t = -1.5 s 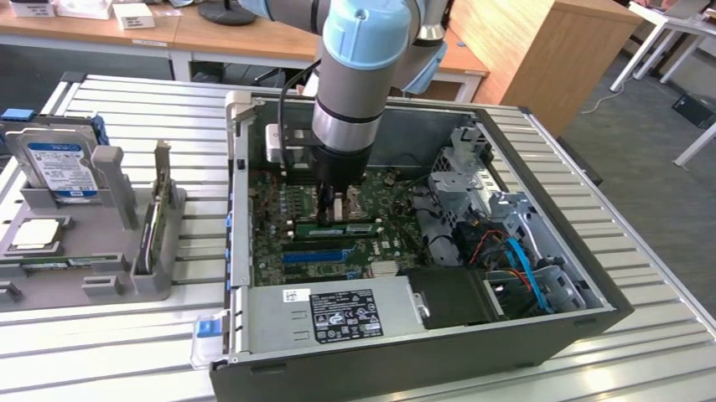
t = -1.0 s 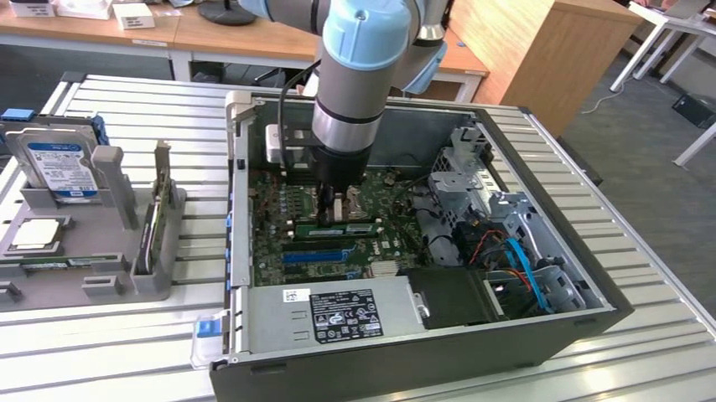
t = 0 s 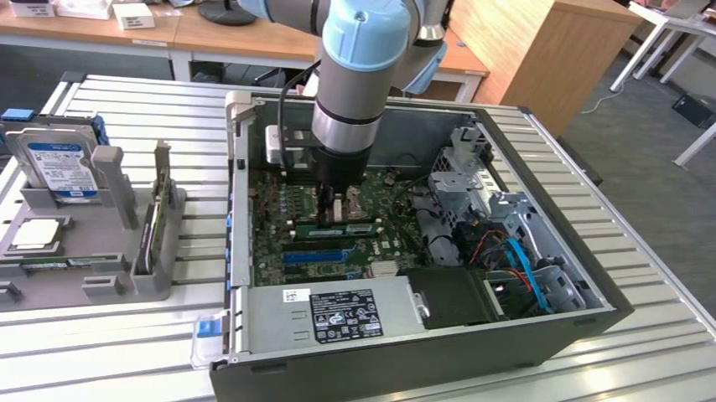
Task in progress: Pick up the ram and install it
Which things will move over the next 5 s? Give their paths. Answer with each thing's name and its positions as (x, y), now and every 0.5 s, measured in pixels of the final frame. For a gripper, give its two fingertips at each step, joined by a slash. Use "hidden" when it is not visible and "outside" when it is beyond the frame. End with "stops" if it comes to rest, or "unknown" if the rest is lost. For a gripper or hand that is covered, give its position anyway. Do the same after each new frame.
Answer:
black robot gripper: (330, 227)/(330, 222) (330, 227)/(330, 222) (330, 227)/(330, 222) (330, 225)/(330, 221) (331, 222)/(331, 218) (332, 219)/(332, 215) (333, 216)/(333, 212) (336, 214)/(336, 209) (346, 213)/(346, 209) (353, 213)/(353, 209) (354, 213)/(354, 209)

